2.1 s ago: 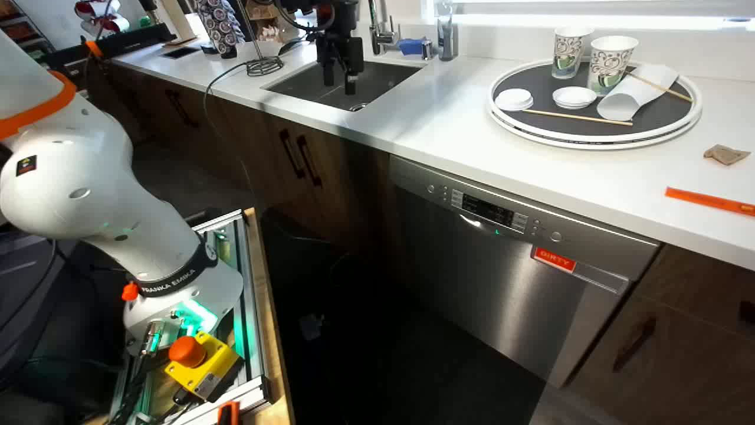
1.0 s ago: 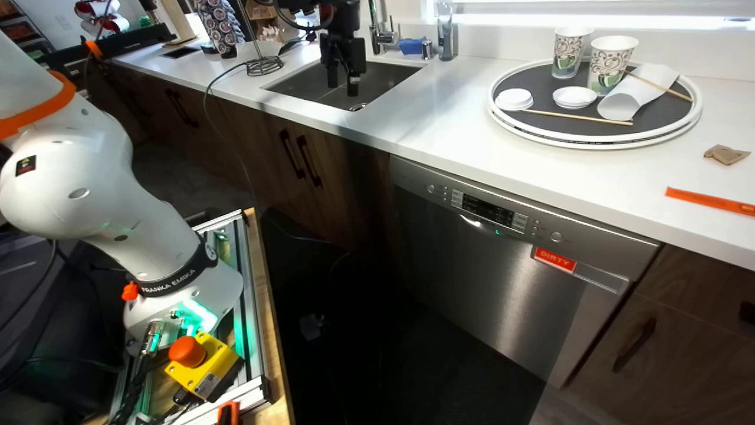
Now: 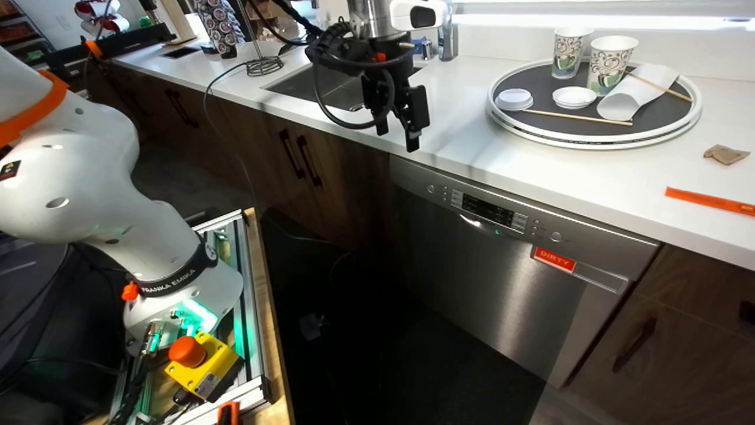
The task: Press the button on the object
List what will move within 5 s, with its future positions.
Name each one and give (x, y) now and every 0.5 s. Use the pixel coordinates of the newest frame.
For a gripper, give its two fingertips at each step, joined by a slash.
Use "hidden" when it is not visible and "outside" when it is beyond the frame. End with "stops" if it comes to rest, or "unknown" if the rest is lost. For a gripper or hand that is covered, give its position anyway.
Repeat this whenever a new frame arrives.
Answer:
gripper: (414, 150)/(385, 136) (422, 151)/(388, 139) (435, 188)/(404, 167) (467, 237)/(429, 211) (491, 245)/(453, 223) (502, 246)/(488, 238) (503, 245)/(503, 245) (512, 239)/(512, 239) (518, 237)/(517, 236) stops

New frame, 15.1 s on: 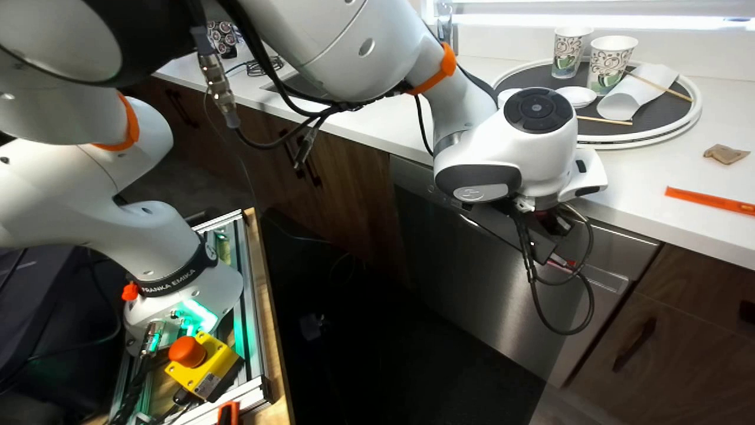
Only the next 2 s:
gripper: (535, 231)/(535, 231) (525, 240)/(524, 240) (523, 248)/(520, 246) (522, 247)/(496, 232) (518, 236)/(477, 213)

